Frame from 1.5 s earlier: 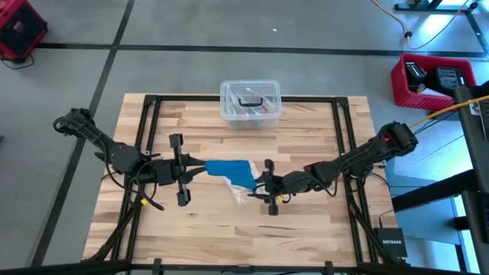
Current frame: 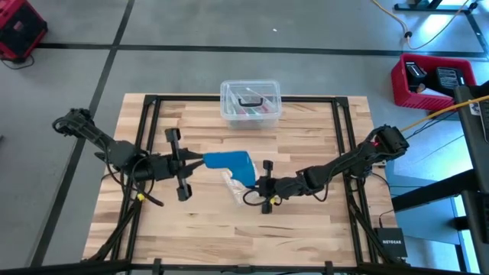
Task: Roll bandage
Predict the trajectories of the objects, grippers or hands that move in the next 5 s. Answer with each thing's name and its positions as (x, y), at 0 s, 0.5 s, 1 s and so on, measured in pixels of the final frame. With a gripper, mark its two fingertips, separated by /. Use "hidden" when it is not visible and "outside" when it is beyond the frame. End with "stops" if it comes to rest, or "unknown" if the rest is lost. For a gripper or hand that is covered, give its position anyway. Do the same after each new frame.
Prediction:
blue bandage: (232, 165) (235, 159) (239, 153) (245, 157) (253, 167) (260, 172) (259, 171) (248, 180) (234, 186) (230, 179) (230, 179)
robot's left gripper: (212, 158)/(212, 158) (214, 131)/(214, 131) (213, 103)/(213, 103) (210, 95)/(210, 95) (227, 119)/(227, 119) (244, 159)/(244, 159) (239, 203)/(239, 203) (225, 221)/(225, 222) (210, 205)/(210, 205) (206, 170)/(206, 170) (217, 186)/(217, 186)
robot's right gripper: (245, 186)/(246, 186) (250, 202)/(250, 201) (255, 225)/(255, 224) (256, 232)/(256, 232) (260, 229)/(260, 228) (264, 191)/(264, 191) (265, 126)/(265, 126) (259, 120)/(259, 120) (242, 147)/(242, 147) (232, 176)/(232, 175) (236, 167)/(237, 154)

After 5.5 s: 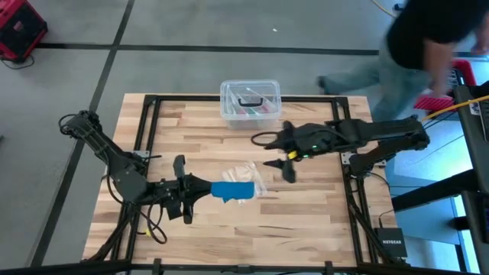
blue bandage: (232, 190) (238, 179) (238, 182) (238, 185) (238, 190) (236, 203) (234, 194) (235, 184) (232, 180) stops
robot's left gripper: (218, 187)/(218, 187) (224, 176)/(224, 176) (223, 177)/(223, 177) (223, 177)/(223, 177) (224, 190)/(224, 190) (217, 220)/(217, 220) (216, 186)/(216, 186) (218, 179)/(218, 180) (216, 180)/(216, 180) stops
robot's right gripper: (263, 163)/(264, 148) (255, 186)/(255, 170) (258, 187)/(258, 170) (247, 186)/(247, 168) (240, 174)/(241, 172) (242, 159)/(242, 159) (239, 175)/(239, 174) (239, 181)/(240, 166) (240, 188)/(240, 168) (242, 183)/(242, 167) (243, 181)/(243, 173)

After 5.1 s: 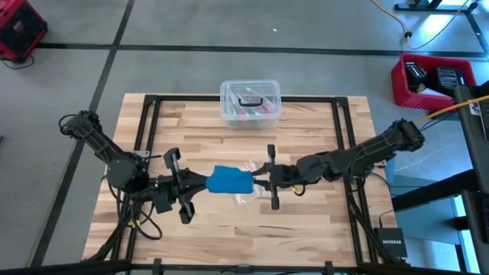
blue bandage: (230, 180) (230, 169) (239, 163) (244, 170) (245, 179) (244, 188) (242, 193) (240, 199) (237, 197) (235, 191) (235, 187)
robot's left gripper: (214, 182)/(214, 182) (204, 168)/(204, 168) (215, 137)/(215, 137) (223, 146)/(223, 147) (233, 174)/(233, 174) (226, 209)/(226, 209) (222, 216)/(222, 216) (225, 207)/(225, 207) (226, 204)/(226, 204) (217, 186)/(217, 186) (218, 183)/(218, 184)
robot's right gripper: (243, 179)/(243, 176) (244, 184)/(243, 184) (251, 202)/(251, 202) (256, 209)/(256, 208) (254, 185)/(254, 185) (244, 156)/(244, 156) (241, 174)/(240, 173) (238, 183)/(237, 180) (244, 177)/(242, 157) (261, 180)/(263, 163) (245, 186)/(247, 168)

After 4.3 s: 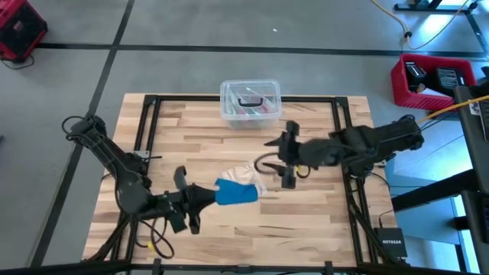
blue bandage: (235, 192) (235, 189) (234, 185) (234, 183) (232, 190) (234, 190) (240, 182) stops
robot's left gripper: (222, 195)/(222, 195) (218, 183)/(218, 183) (218, 184)/(218, 184) (218, 185)/(218, 185) (208, 214)/(208, 214) (219, 189)/(219, 189) (224, 177)/(224, 177) (226, 179)/(226, 179) stops
robot's right gripper: (263, 164)/(264, 147) (247, 185)/(250, 167) (238, 188)/(240, 169) (235, 175)/(236, 174) (237, 169)/(237, 168) (236, 177)/(236, 176) (239, 189)/(240, 188) (245, 193)/(245, 192) (245, 193)/(246, 192) (245, 201)/(246, 187) (245, 202)/(246, 185)

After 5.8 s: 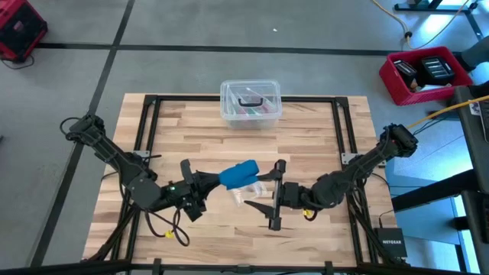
blue bandage: (239, 175) (239, 173) (238, 171) (238, 170) (232, 166) (230, 171) (229, 179) (233, 187) (225, 190) (222, 189) (222, 185)
clear plastic wrapper: (244, 183) (244, 183) (244, 183) (244, 183) (244, 184) (244, 185) (244, 186) (244, 186) (244, 186) (264, 176) (265, 175)
robot's left gripper: (226, 177)/(226, 177) (226, 174)/(226, 174) (232, 176)/(232, 176) (228, 177)/(228, 177) (223, 174)/(223, 174) (221, 178)/(221, 178) (219, 180)/(219, 181) (222, 182)/(222, 182) (212, 182)/(212, 182) stops
robot's right gripper: (244, 201)/(247, 179) (245, 199)/(248, 176) (239, 192)/(244, 171) (233, 179)/(239, 162) (228, 168)/(235, 155) (225, 164)/(233, 151) (228, 171)/(233, 157) (234, 176)/(237, 161) (247, 185)/(248, 171) (257, 172)/(259, 158) (224, 183)/(226, 169)

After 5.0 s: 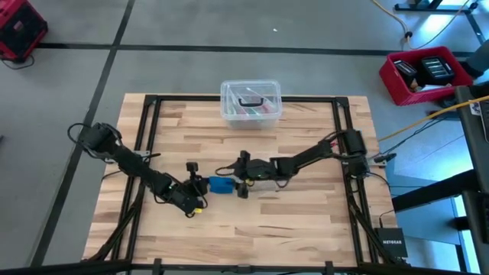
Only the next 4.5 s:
robot's left gripper: (211, 179)/(211, 179) (211, 180)/(211, 180) (212, 184)/(212, 184) (218, 184)/(218, 184) (215, 193)/(215, 193) (215, 193)/(215, 193) (214, 189)/(214, 189) (217, 186)/(217, 187) (222, 167)/(222, 167) (224, 149)/(225, 153)
robot's right gripper: (224, 183)/(226, 169) (223, 184)/(224, 175) (224, 188)/(224, 181) (224, 188)/(224, 181) (219, 190)/(218, 183) (221, 192)/(221, 185) (219, 194)/(219, 187) (223, 186)/(222, 179) (252, 178)/(252, 171) (267, 158)/(268, 151)

